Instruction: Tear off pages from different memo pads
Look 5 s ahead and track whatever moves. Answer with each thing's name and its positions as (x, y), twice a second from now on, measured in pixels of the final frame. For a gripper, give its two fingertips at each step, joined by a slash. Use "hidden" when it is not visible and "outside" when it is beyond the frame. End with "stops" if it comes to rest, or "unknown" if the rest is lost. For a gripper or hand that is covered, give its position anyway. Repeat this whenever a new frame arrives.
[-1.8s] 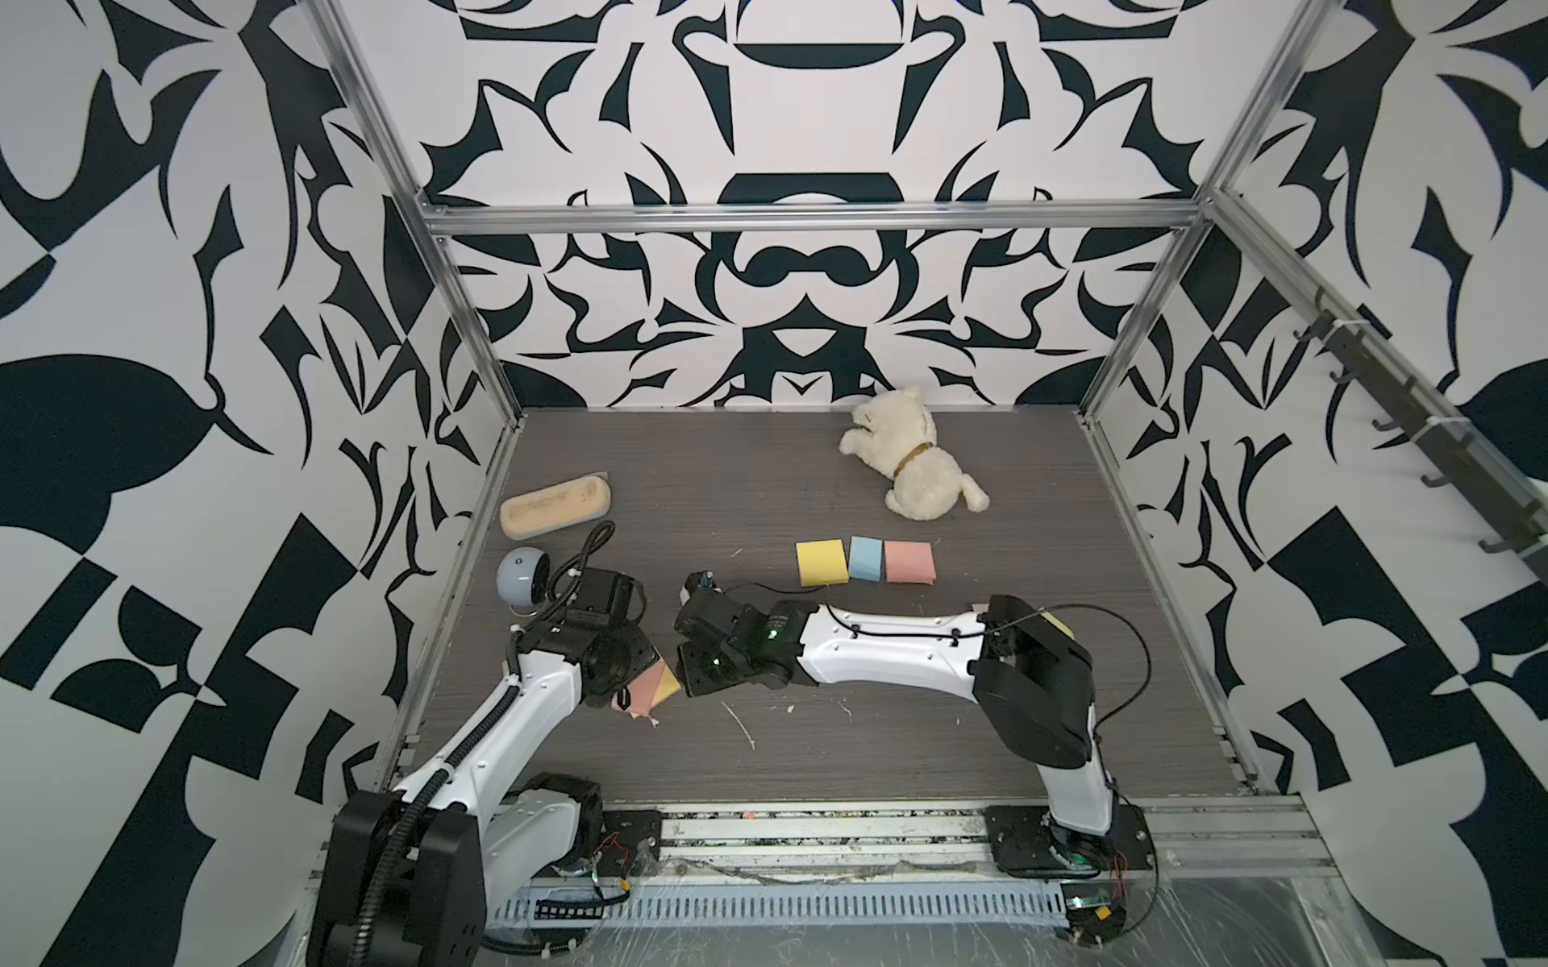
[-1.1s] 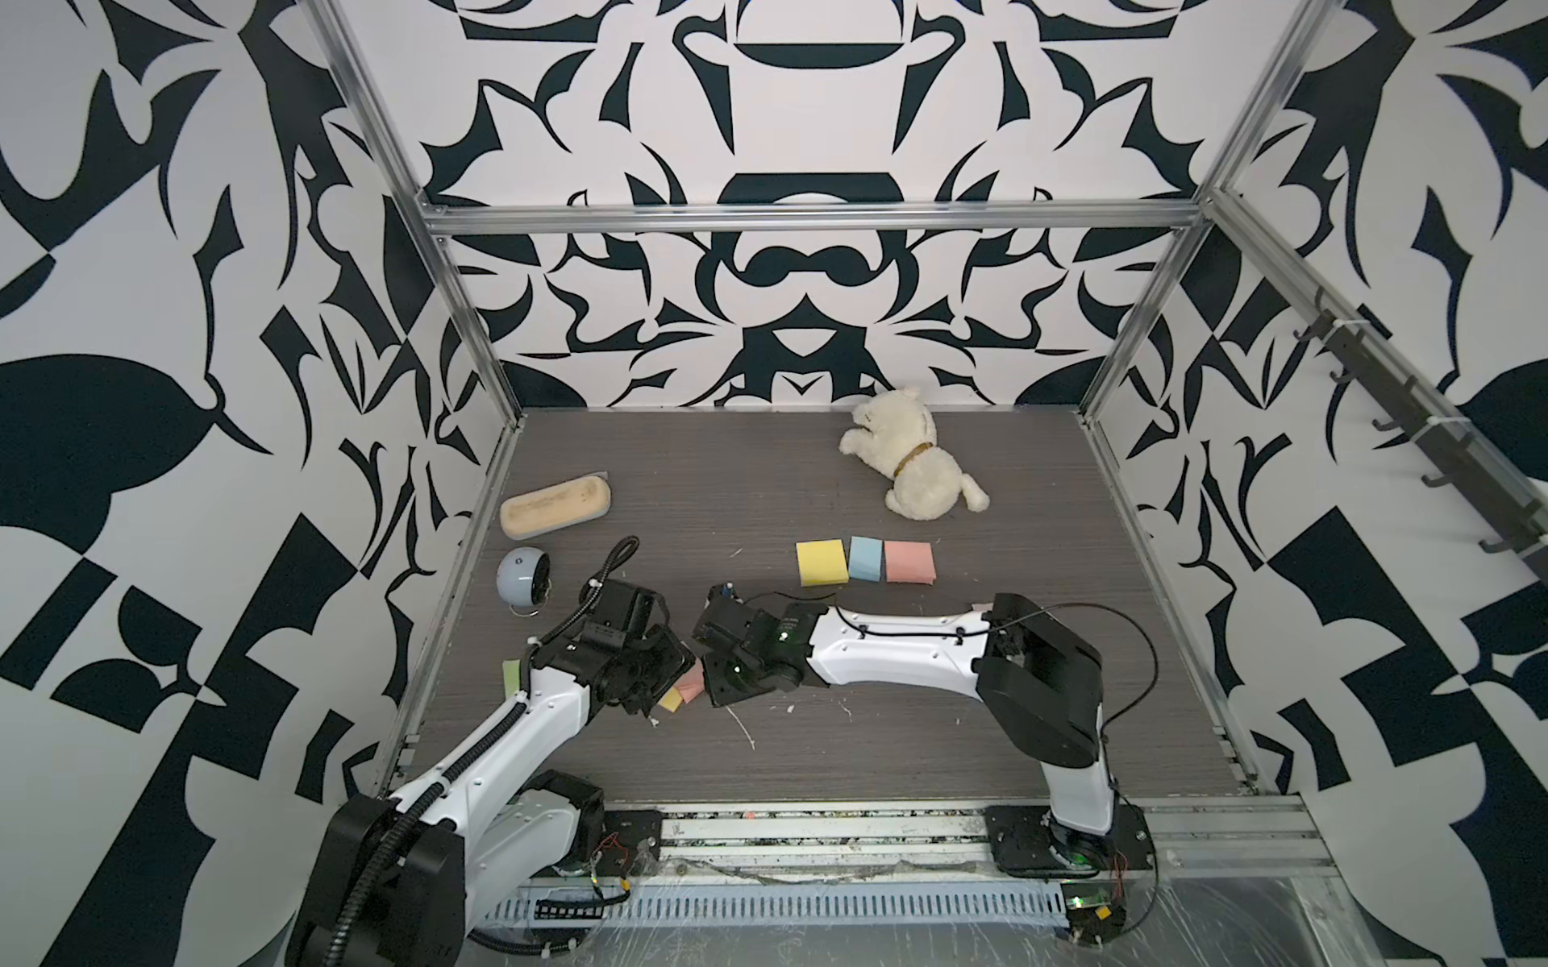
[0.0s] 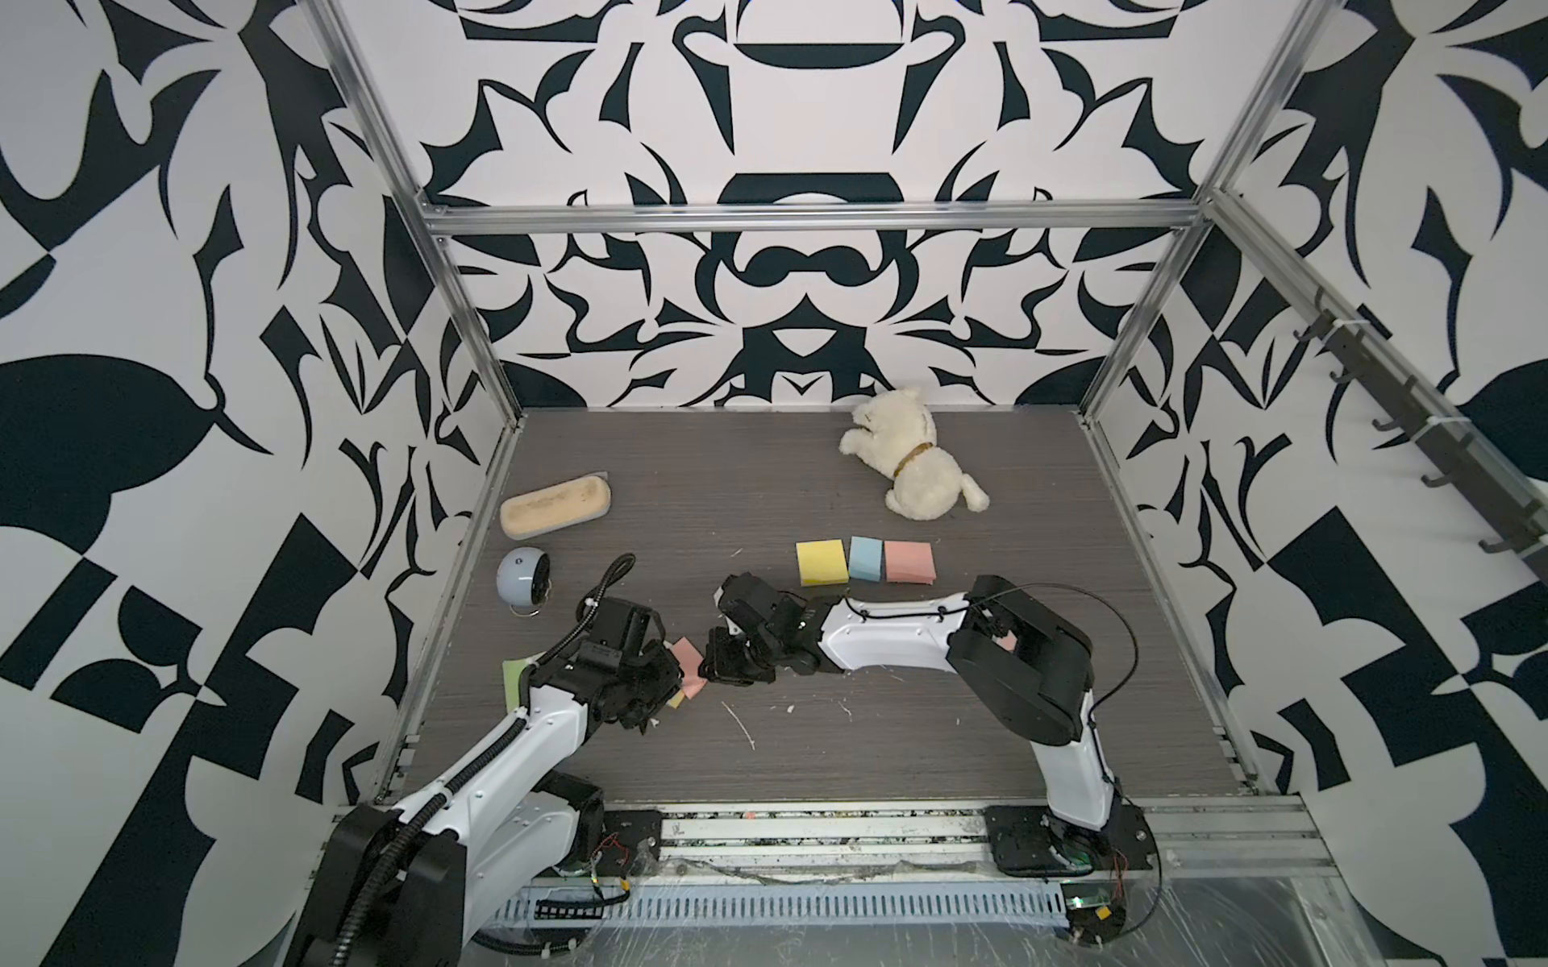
pink memo page: (685, 667) (718, 650) (745, 604) (748, 593) (750, 582) (753, 576) (759, 593) (766, 611) (767, 620) stops
robot's left gripper: (676, 684)/(680, 680) (666, 612)/(684, 593) (729, 591)/(744, 577) (730, 584)/(745, 568) (740, 573)/(746, 565) (746, 551)/(748, 549) (764, 578)/(766, 577) (770, 582)/(772, 581) (774, 589)/(776, 588) stops
robot's right gripper: (701, 675)/(704, 675) (736, 657)/(739, 658) (755, 613)/(757, 614) (768, 597)/(770, 599) (762, 594)/(763, 596) (790, 595)/(807, 603) (768, 644)/(789, 624) (766, 638)/(783, 621) (770, 628)/(772, 625) (764, 626)/(774, 616) (779, 601)/(789, 596)

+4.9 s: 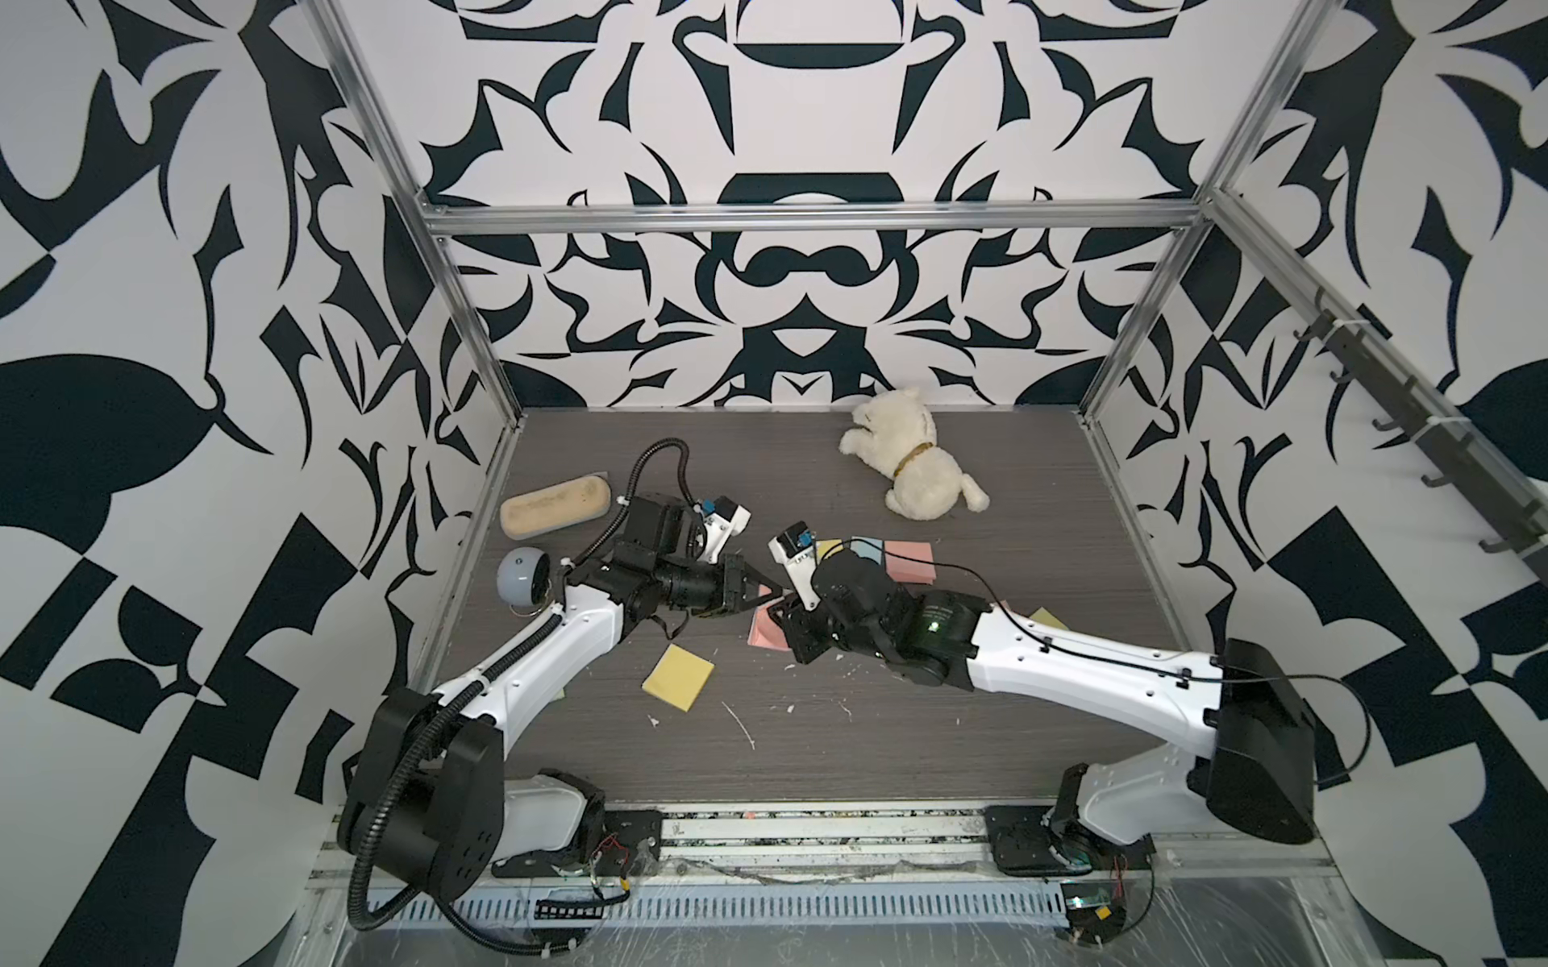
robot's right gripper: (771, 609)/(782, 602) (786, 598)/(793, 595) (762, 661)/(776, 645) (771, 651)/(779, 642) (776, 642)/(786, 631) (774, 625)/(786, 616) (772, 631)/(782, 623) (764, 656)/(778, 641) (760, 651)/(774, 634) (774, 626)/(787, 616) (772, 633)/(788, 625)

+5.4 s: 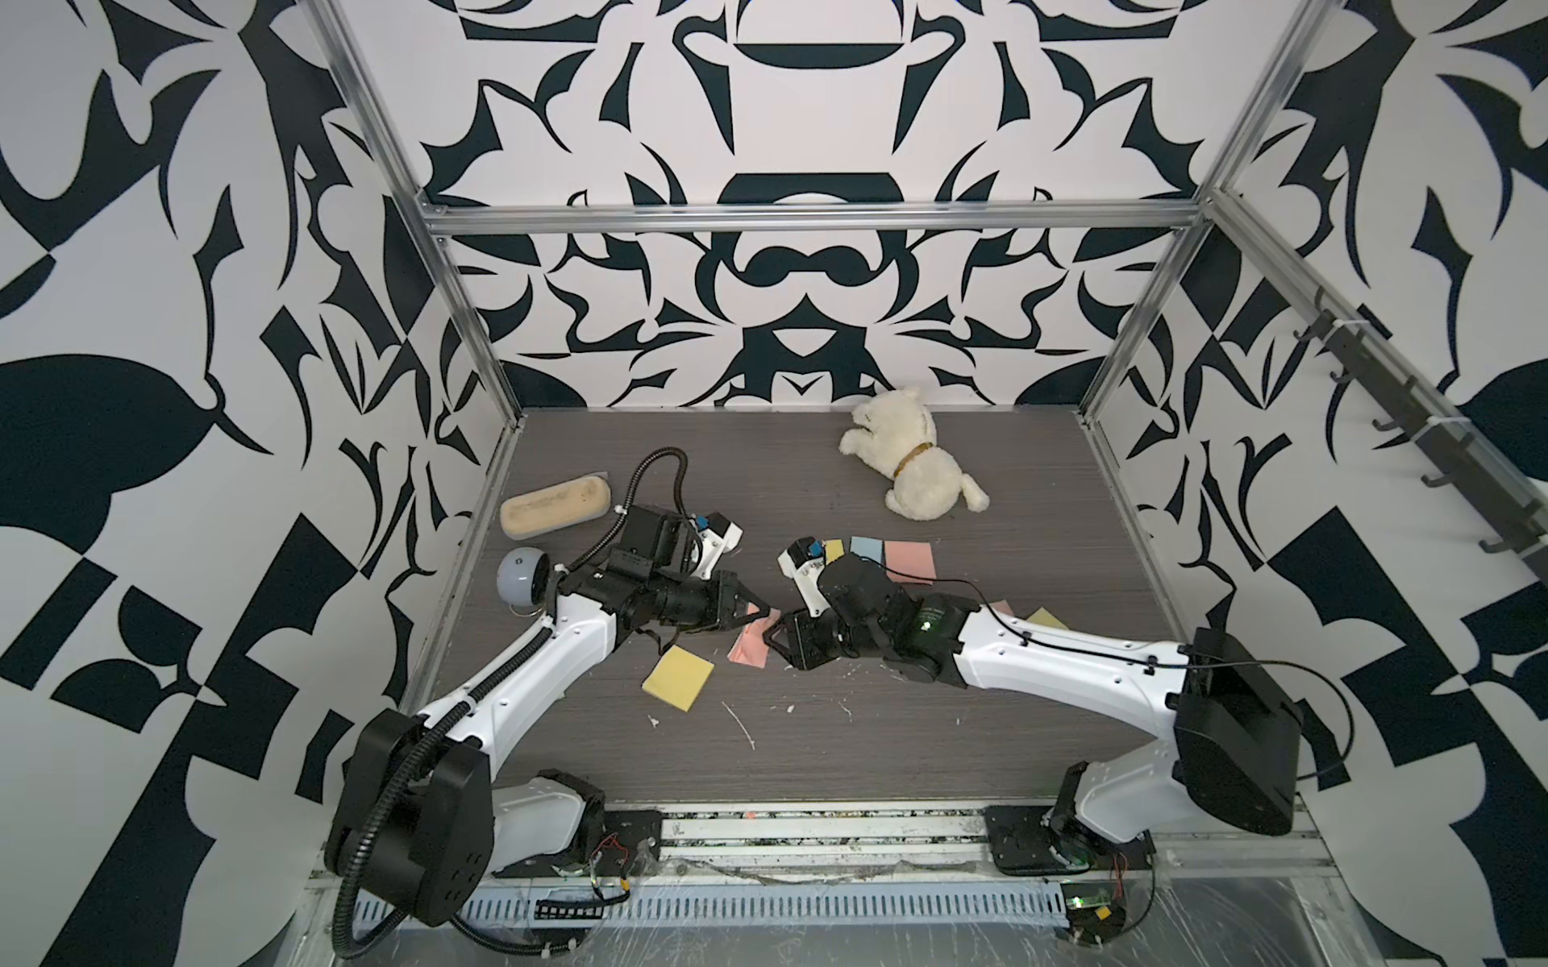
robot's right gripper: (764, 639)/(779, 633) (759, 659)/(780, 652) (803, 650)/(818, 637) (767, 649)/(783, 628) (756, 648)/(772, 627) (758, 627)/(773, 612) (761, 627)/(778, 611) (752, 644)/(769, 625) (763, 629)/(777, 616) (763, 629)/(764, 628) (753, 645)/(753, 645)

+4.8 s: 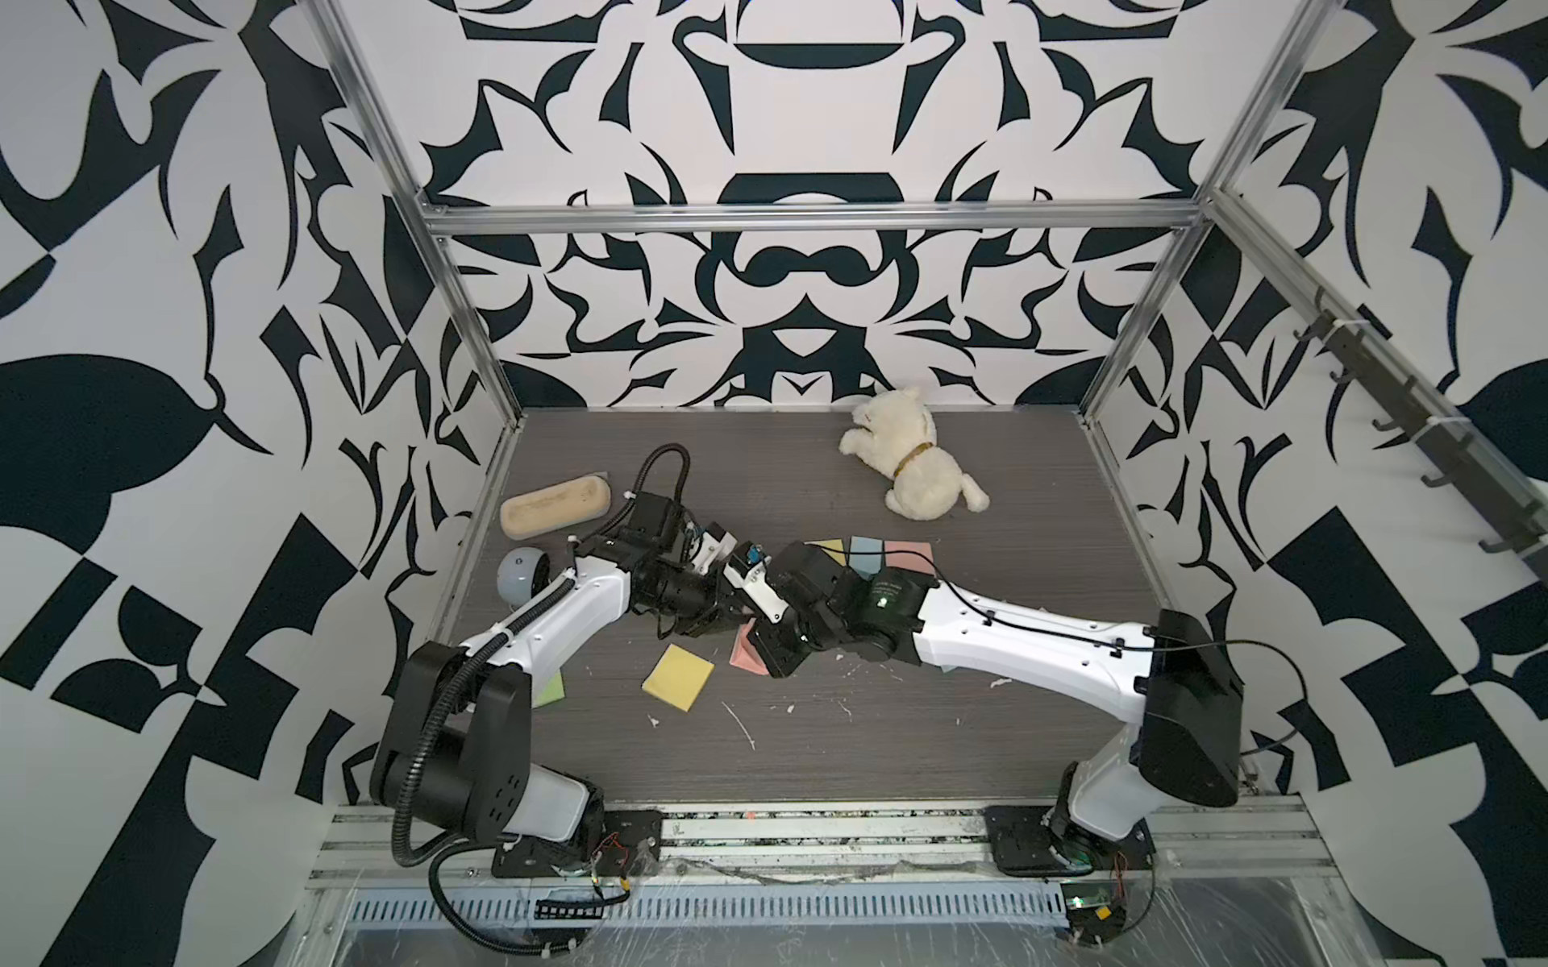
robot's right gripper: (750, 640)/(750, 640) (809, 618)/(817, 612) (804, 640)/(810, 632) (799, 652)/(804, 644) (796, 656)/(800, 649) (791, 647)/(791, 647) (779, 651)/(780, 650) (789, 652)/(798, 635) (789, 659)/(796, 643) (783, 664)/(789, 651) (778, 654)/(778, 654)

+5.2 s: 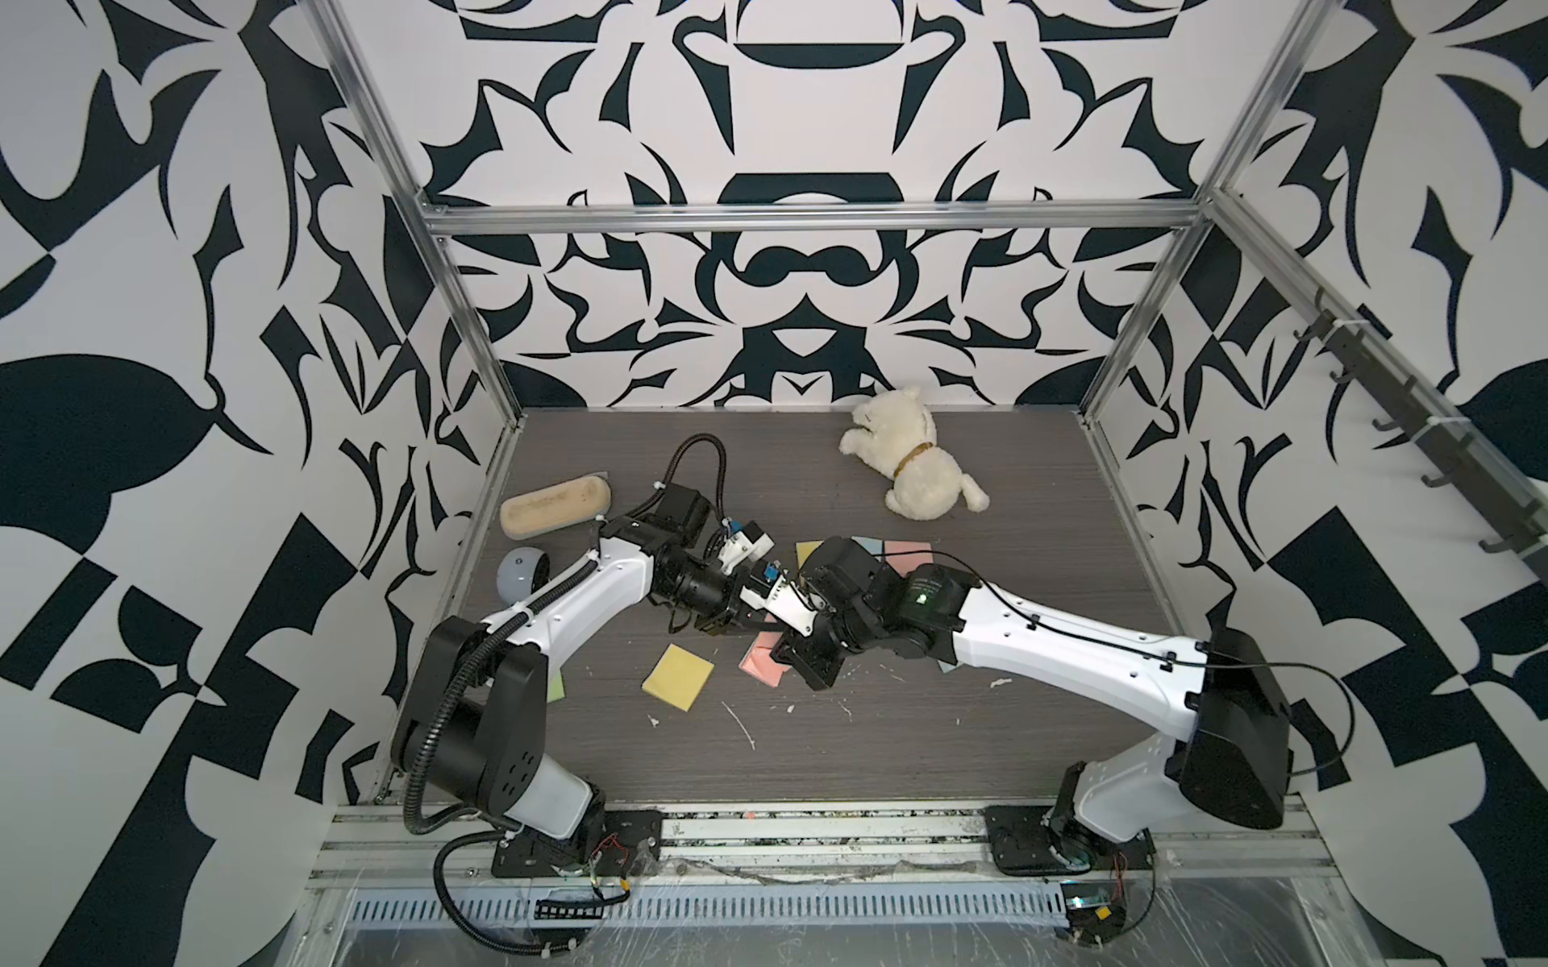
robot's right gripper: (775, 656)/(775, 656) (765, 659)/(766, 658) (755, 655)/(755, 655) (749, 657)/(750, 656) (747, 658)/(747, 658) (739, 659)/(743, 656) (733, 657)/(733, 657) (719, 649)/(728, 646) (772, 652)/(785, 639) (772, 662)/(780, 650) (763, 656)/(771, 644)

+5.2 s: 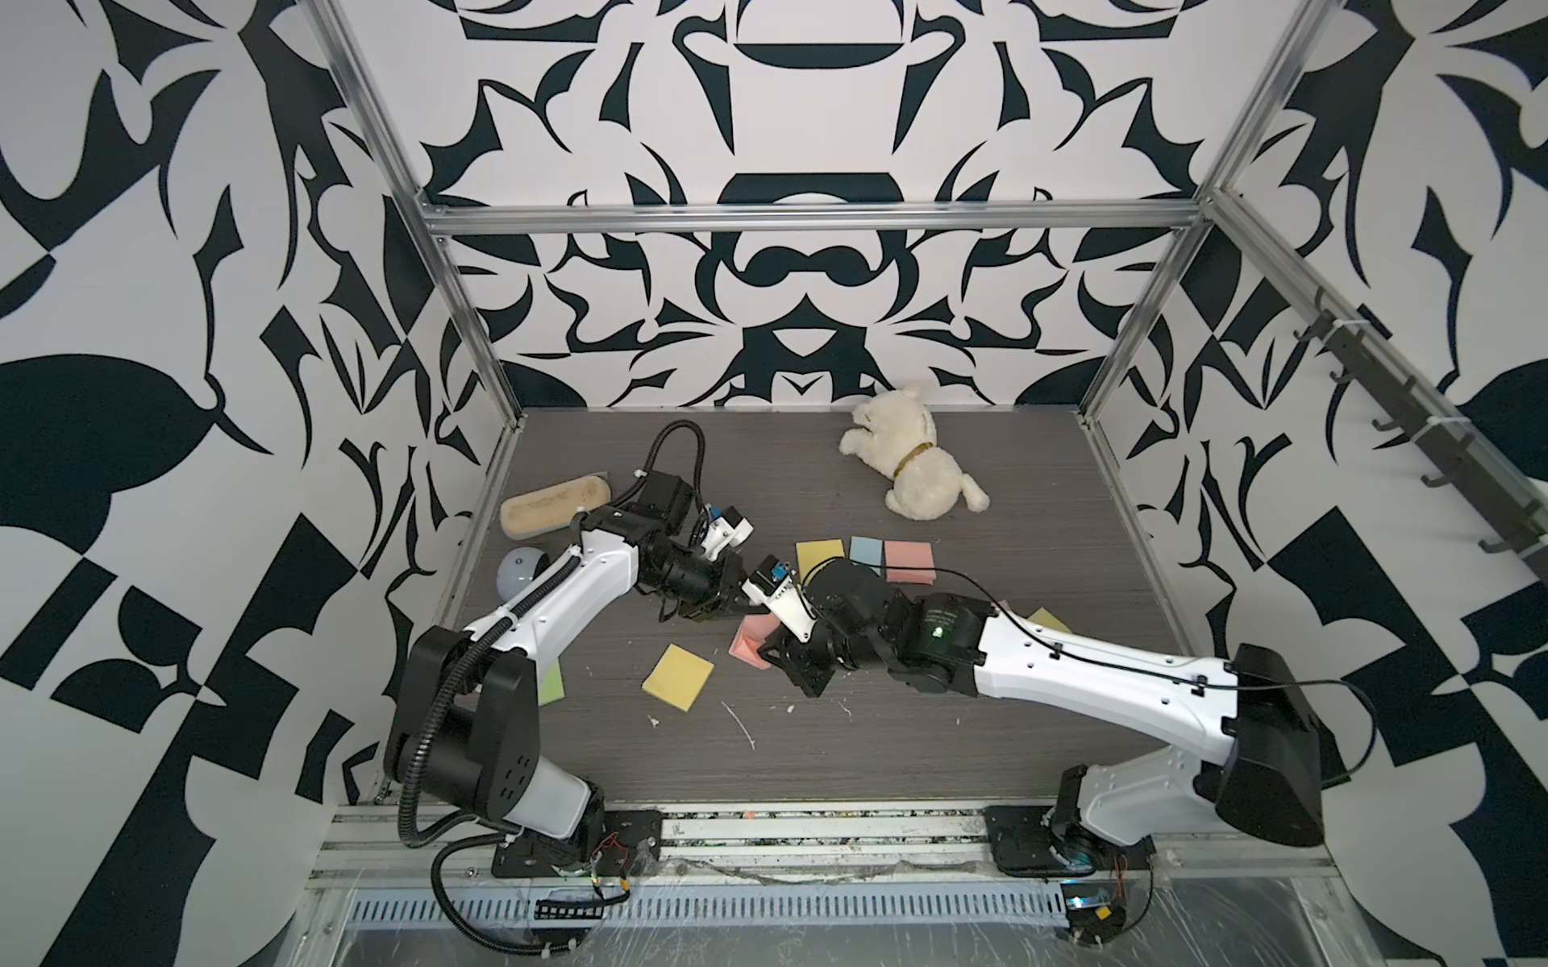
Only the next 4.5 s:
pink memo page: (755, 641) (750, 641) (750, 643) (733, 605) (729, 588) (732, 590) (739, 595) (743, 587) (762, 592) (781, 604)
robot's left gripper: (766, 612)/(769, 610) (765, 611)/(768, 610) (759, 613)/(762, 612) (737, 570)/(740, 570) (738, 559)/(742, 560) (746, 562)/(750, 563) (748, 564)/(752, 565) (754, 561)/(757, 562) (775, 567)/(776, 565) (799, 580)/(799, 578)
robot's right gripper: (760, 653)/(767, 643) (748, 652)/(753, 645) (764, 636)/(764, 636) (778, 646)/(797, 629) (746, 609)/(774, 598) (732, 603)/(762, 594) (749, 598)/(760, 596) (759, 610)/(776, 605) (807, 630)/(819, 603) (812, 622)/(817, 607)

